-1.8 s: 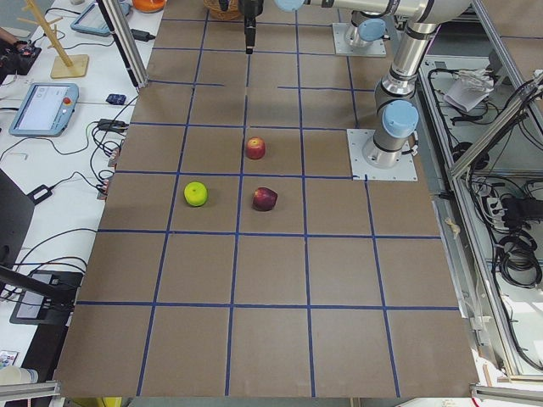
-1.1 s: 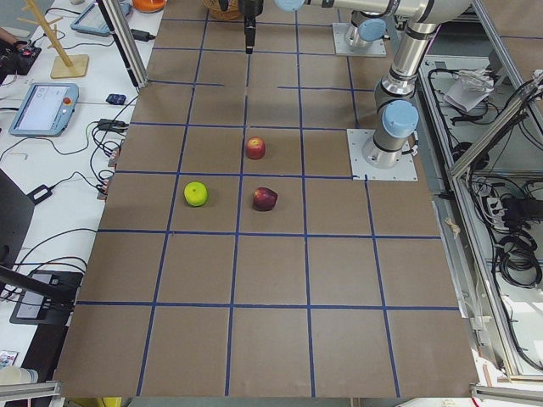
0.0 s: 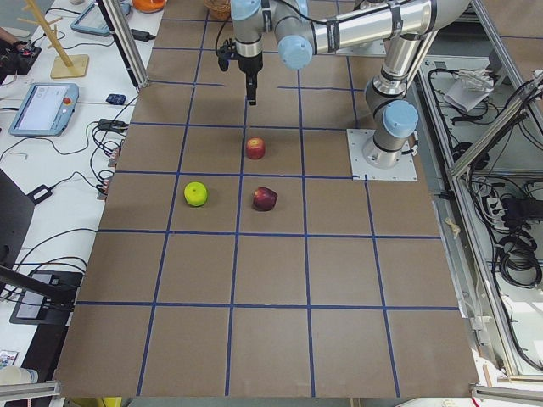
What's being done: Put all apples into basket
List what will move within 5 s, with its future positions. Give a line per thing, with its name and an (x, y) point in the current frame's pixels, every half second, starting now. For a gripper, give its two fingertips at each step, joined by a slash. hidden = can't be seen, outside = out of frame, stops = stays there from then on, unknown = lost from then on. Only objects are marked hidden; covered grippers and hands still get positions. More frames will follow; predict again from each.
red-yellow apple: (255, 148) (255, 148) (255, 146) (249, 122) (244, 99) (242, 83) (246, 82) (250, 81) stops
robot's left gripper: (253, 108)/(254, 90) (254, 146)/(256, 128) (255, 156)/(257, 138) (255, 155)/(256, 140) (242, 121)/(240, 107) (247, 85)/(243, 72) (254, 85)/(250, 73) (249, 79)/(244, 63) (240, 101)/(236, 83) (247, 154)/(247, 135) (254, 189)/(259, 169)
robot's right gripper: outside outside outside outside outside outside outside outside (253, 7)/outside (254, 54)/(255, 43) (254, 79)/(254, 67)

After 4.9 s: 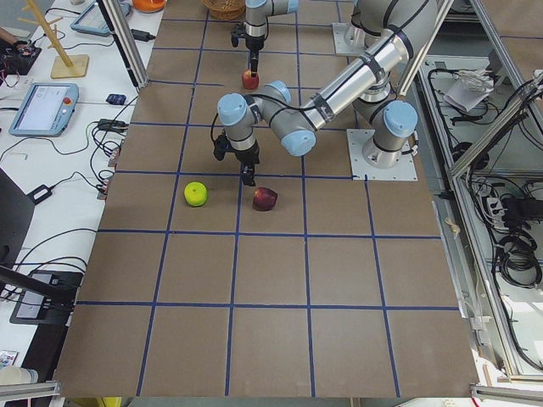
red-yellow apple: (250, 81) (250, 81) (250, 81) (244, 53) (236, 23) (229, 15) (222, 7) (216, 1) stops
dark red apple: (265, 199) (265, 198) (265, 198) (252, 164) (240, 127) (243, 108) (246, 90) (249, 75) stops
robot's left gripper: (253, 185)/(257, 165) (261, 203)/(267, 184) (264, 207)/(269, 190) (254, 188)/(257, 172) (241, 131)/(239, 116) (254, 89)/(249, 77) (258, 85)/(252, 72) (245, 81)/(237, 65) (226, 108)/(222, 90) (207, 147)/(209, 128) (188, 187)/(196, 168)
robot's right gripper: (254, 78)/(255, 65) (253, 82)/(252, 69) (252, 86)/(251, 73) (248, 79)/(248, 70) (236, 23)/(236, 15) outside outside outside (233, 3)/outside (250, 47)/(249, 37) (254, 74)/(253, 63)

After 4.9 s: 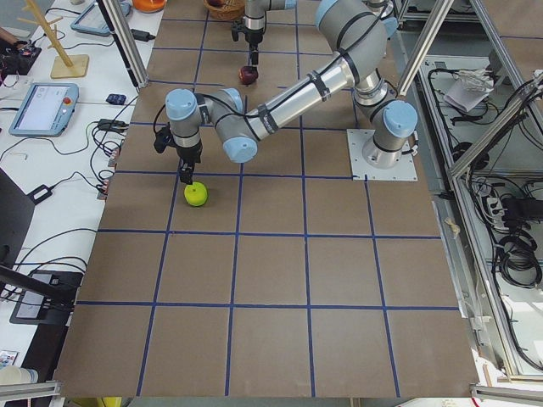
dark red apple: (249, 75) (240, 55) (231, 36) (221, 16) hidden hidden hidden hidden hidden hidden hidden
green apple: (196, 194) (198, 183) (200, 171) (202, 159) (222, 113) (241, 70) (246, 74) (251, 78) stops
robot's left gripper: (190, 183)/(198, 163) (188, 201)/(196, 181) (192, 204)/(200, 186) (201, 169)/(205, 152) (221, 109)/(219, 95) (243, 80)/(238, 68) (255, 84)/(251, 73) (245, 78)/(240, 63) (246, 62)/(243, 45) (262, 52)/(259, 35) (256, 60)/(255, 44)
robot's right gripper: (255, 71)/(253, 60) (252, 82)/(250, 71) (244, 79)/(243, 71) (221, 26)/(222, 18) outside outside outside outside outside (230, 43)/(231, 34) (240, 73)/(243, 63)

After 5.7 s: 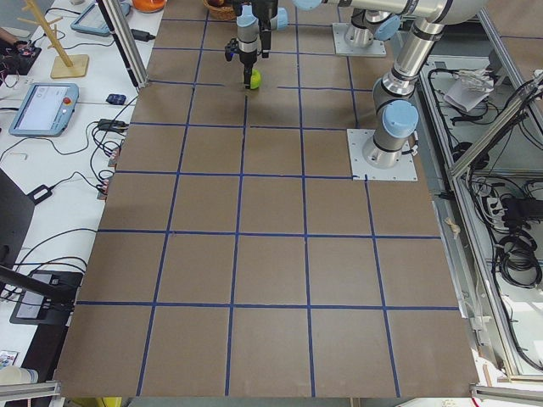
green apple: (251, 78) (244, 65) (238, 47) (234, 25) (230, 4) stops
robot's right gripper: (249, 89)/(251, 76) (245, 83)/(246, 71) (228, 36)/(227, 26) outside (228, 2)/outside outside outside outside outside stops

